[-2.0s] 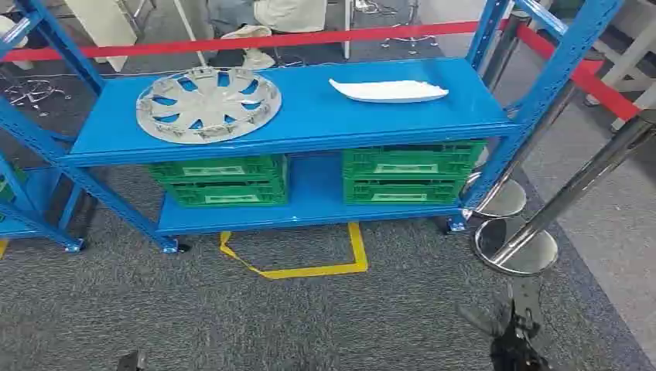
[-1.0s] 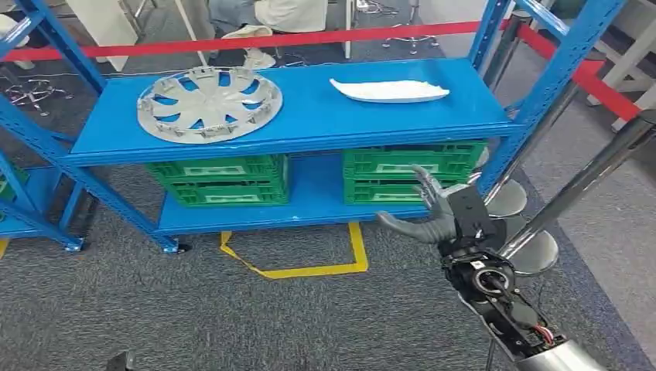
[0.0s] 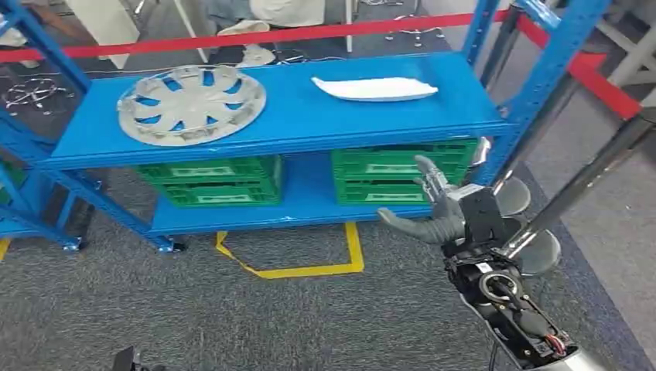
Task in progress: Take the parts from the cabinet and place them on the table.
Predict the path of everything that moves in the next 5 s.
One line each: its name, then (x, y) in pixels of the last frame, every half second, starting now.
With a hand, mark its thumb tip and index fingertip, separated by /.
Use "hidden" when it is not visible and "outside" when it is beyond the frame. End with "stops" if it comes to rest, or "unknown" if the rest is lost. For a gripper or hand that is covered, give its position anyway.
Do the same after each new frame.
white curved plastic cover: (375, 89) (354, 95) (333, 100) (340, 107) (350, 114) (361, 121) (378, 129) (366, 135) (406, 150) (375, 154) (405, 169)
right robot hand: (379, 211)/(417, 158) (381, 206)/(407, 158) (382, 202)/(398, 158) (402, 203)/(392, 160) (414, 204)/(390, 161) (421, 204)/(398, 161) (433, 205)/(411, 161) (421, 205)/(398, 163) (415, 200)/(420, 167) (374, 217)/(413, 169) (384, 225)/(421, 172)

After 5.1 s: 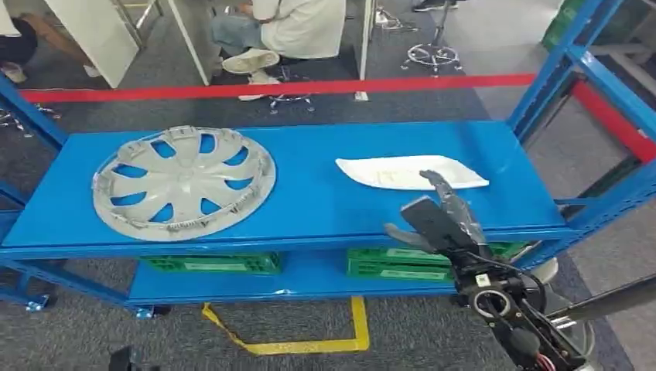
white curved plastic cover: (411, 172) (390, 180) (415, 194) (393, 196) (403, 199) (413, 203) (429, 206) (442, 201) (448, 191) (452, 189) (456, 187)
right robot hand: (386, 226)/(422, 172) (387, 230)/(412, 178) (392, 233)/(412, 180) (391, 232)/(406, 179) (410, 232)/(424, 184) (428, 232)/(442, 189) (442, 236)/(456, 190) (453, 234)/(464, 198) (457, 226)/(464, 209) (458, 223)/(464, 207) (458, 219)/(464, 205)

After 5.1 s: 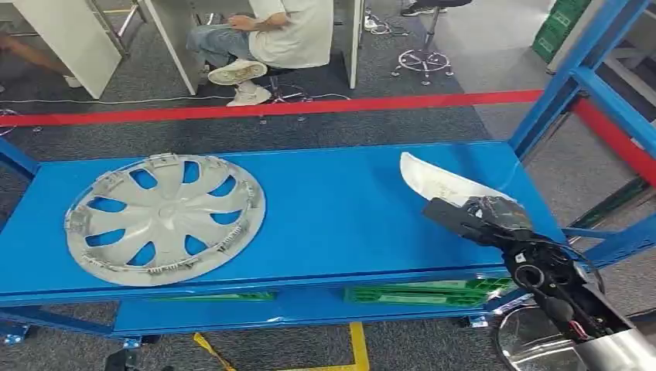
white curved plastic cover: (457, 187) (453, 174) (456, 142) (452, 127) (425, 118) (337, 151) (249, 184) (199, 203) (204, 202) (183, 204) (179, 207)
right robot hand: (458, 218)/(464, 205) (459, 208)/(466, 194) (458, 190)/(471, 174) (458, 182)/(475, 165) (438, 198)/(464, 174) (375, 227)/(393, 197) (312, 256)/(321, 220) (276, 273)/(280, 233) (278, 272)/(283, 232) (261, 273)/(267, 233) (258, 273)/(263, 234)

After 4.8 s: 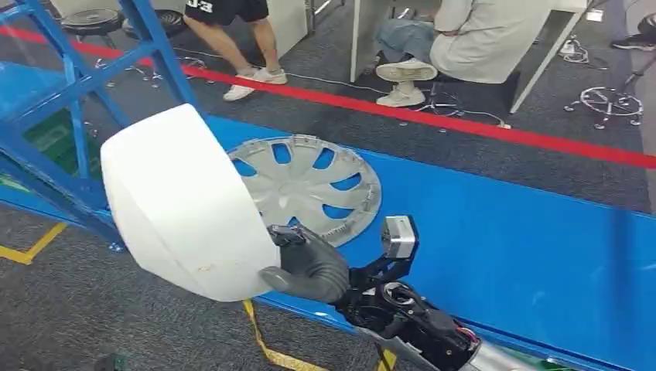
white curved plastic cover: (184, 205) (171, 210) (186, 211) (178, 214) (186, 211) (197, 209) (190, 211) (190, 211) (172, 214) (171, 216) (164, 224)
right robot hand: (261, 273)/(268, 234) (252, 275)/(256, 236) (261, 274)/(267, 236) (254, 275)/(260, 237) (260, 273)/(267, 236) (270, 273)/(275, 236) (265, 273)/(271, 236) (267, 273)/(273, 237) (256, 274)/(261, 239) (254, 276)/(258, 242) (253, 282)/(253, 251)

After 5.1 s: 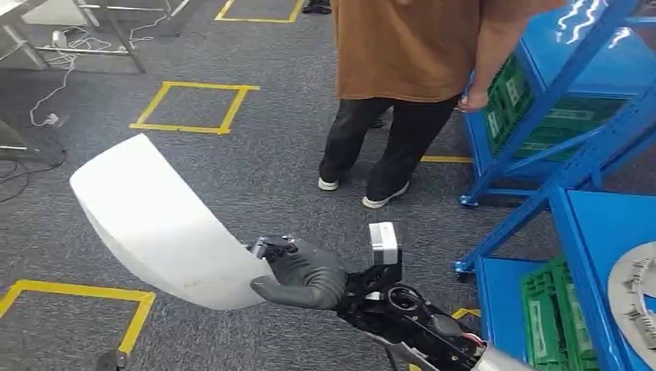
white curved plastic cover: (162, 225) (149, 232) (143, 237) (131, 249) (111, 262) (110, 267) (102, 273) (101, 271) (155, 225) (187, 212) (194, 208)
right robot hand: (252, 284)/(252, 253) (244, 286)/(244, 256) (241, 290)/(240, 261) (236, 297)/(235, 270) (225, 307)/(222, 280) (224, 310)/(221, 284) (218, 314)/(215, 287) (215, 313)/(214, 286) (240, 281)/(243, 252) (254, 267)/(261, 238) (258, 264)/(265, 235)

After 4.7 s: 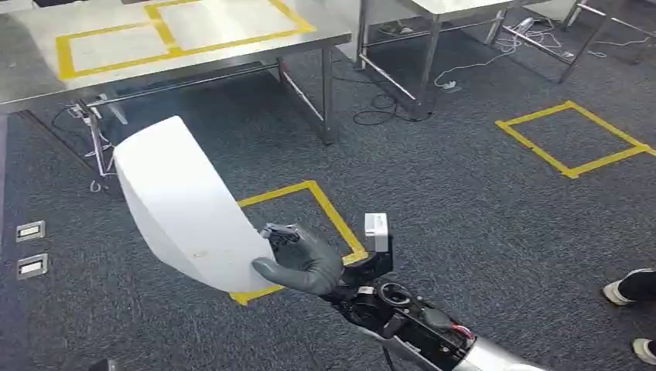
white curved plastic cover: (189, 208) (197, 207) (198, 209) (198, 212) (208, 209) (210, 208) (215, 209) (220, 209) (223, 207) (227, 205) (235, 204)
right robot hand: (253, 263)/(260, 235) (261, 264)/(269, 235) (263, 265)/(271, 237) (263, 266)/(271, 238) (269, 265)/(277, 236) (270, 263)/(279, 235) (274, 263)/(282, 235) (278, 263)/(286, 236) (279, 262)/(288, 234) (281, 260)/(291, 232) (288, 259)/(297, 232)

